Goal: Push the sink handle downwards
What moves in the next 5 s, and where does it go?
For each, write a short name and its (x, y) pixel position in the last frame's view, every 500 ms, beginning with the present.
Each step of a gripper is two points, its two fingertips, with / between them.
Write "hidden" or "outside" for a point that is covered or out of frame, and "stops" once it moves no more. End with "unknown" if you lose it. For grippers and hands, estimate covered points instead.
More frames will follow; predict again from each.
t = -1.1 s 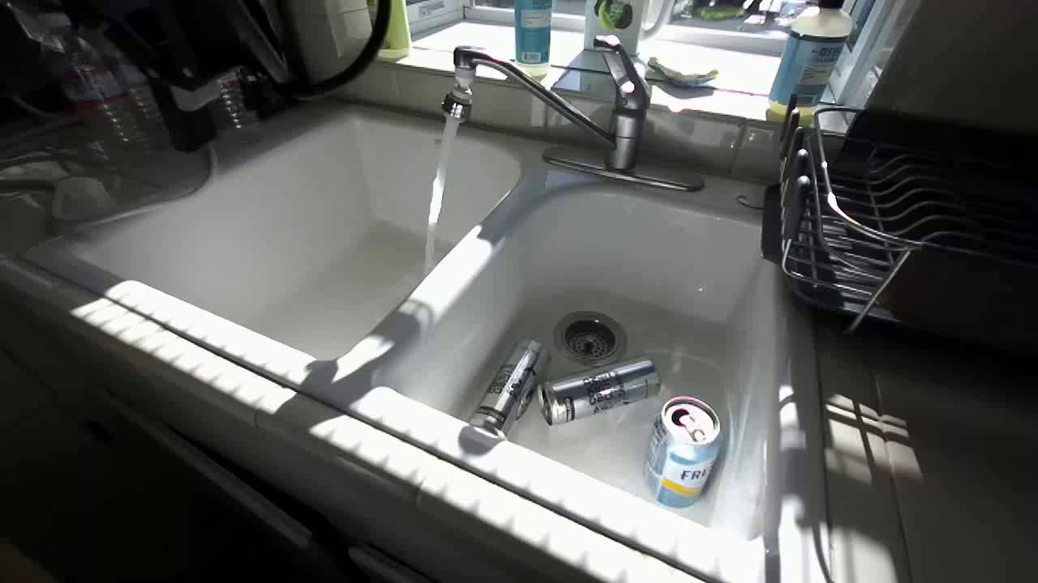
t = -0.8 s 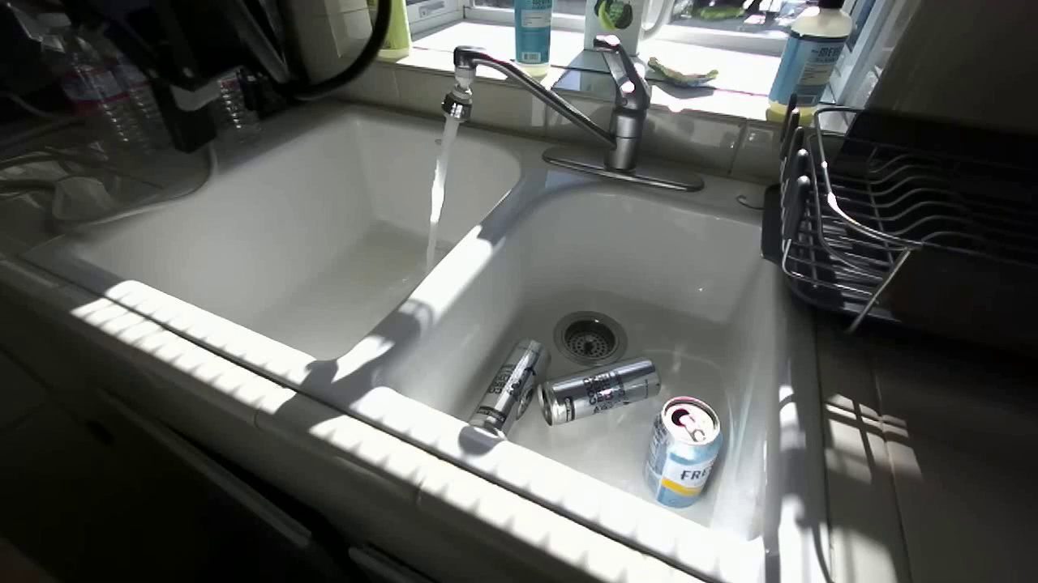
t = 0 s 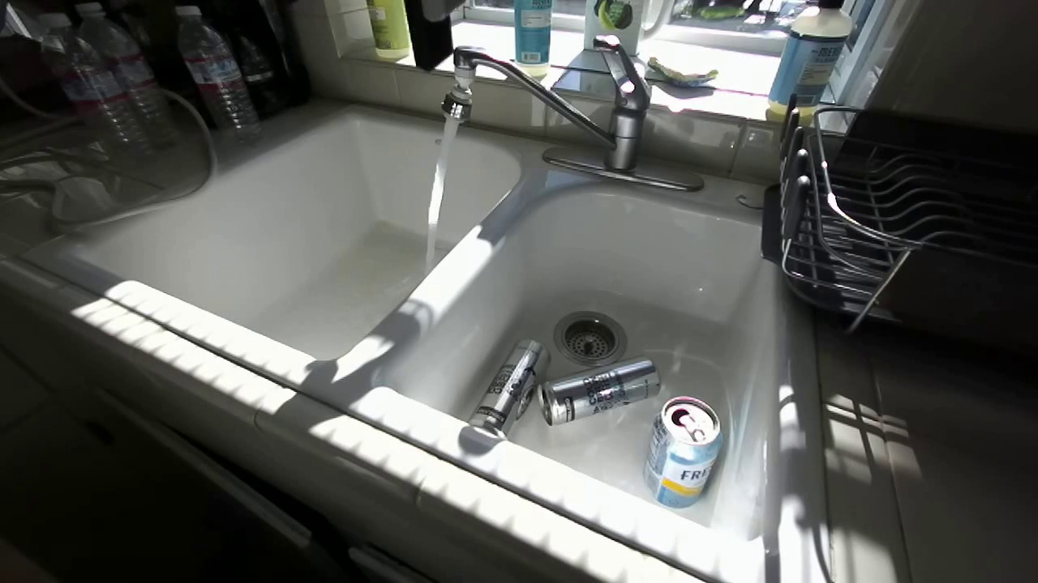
black robot gripper: (427, 68)/(444, 55) (627, 26)/(643, 21) (665, 28)/(676, 19) outside outside outside (660, 13)/(668, 8) (635, 28)/(643, 23) (624, 38)/(632, 34) (612, 49)/(621, 45) (601, 61)/(611, 56)

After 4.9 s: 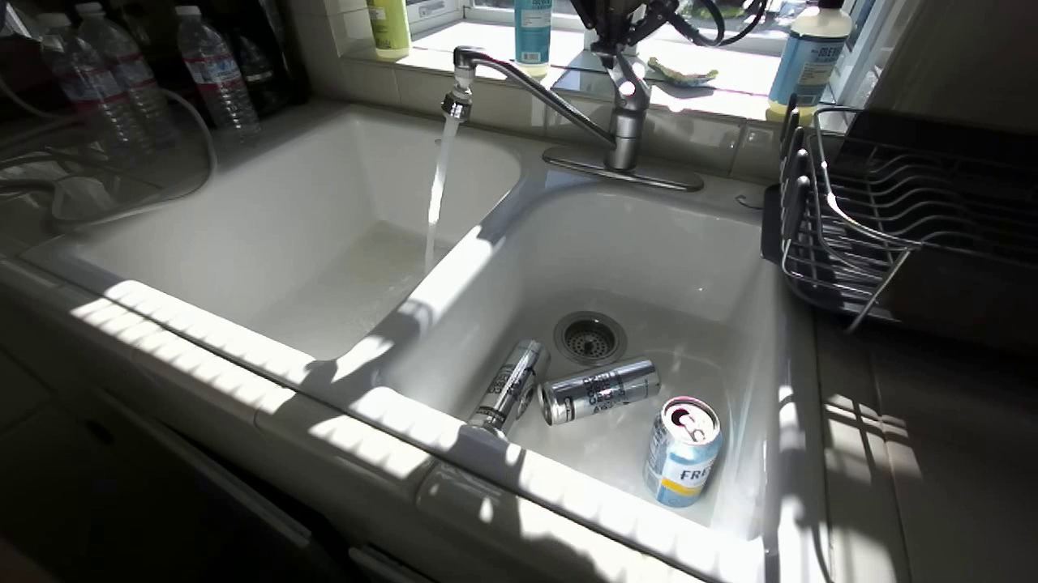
black robot gripper: (603, 58)/(613, 53) (595, 69)/(606, 64) (590, 76)/(603, 71) (589, 80)/(602, 75) (588, 84)/(601, 79) (587, 87)/(600, 82) (590, 78)/(603, 73) (610, 70)/(623, 65) (616, 38)/(627, 33) outside outside

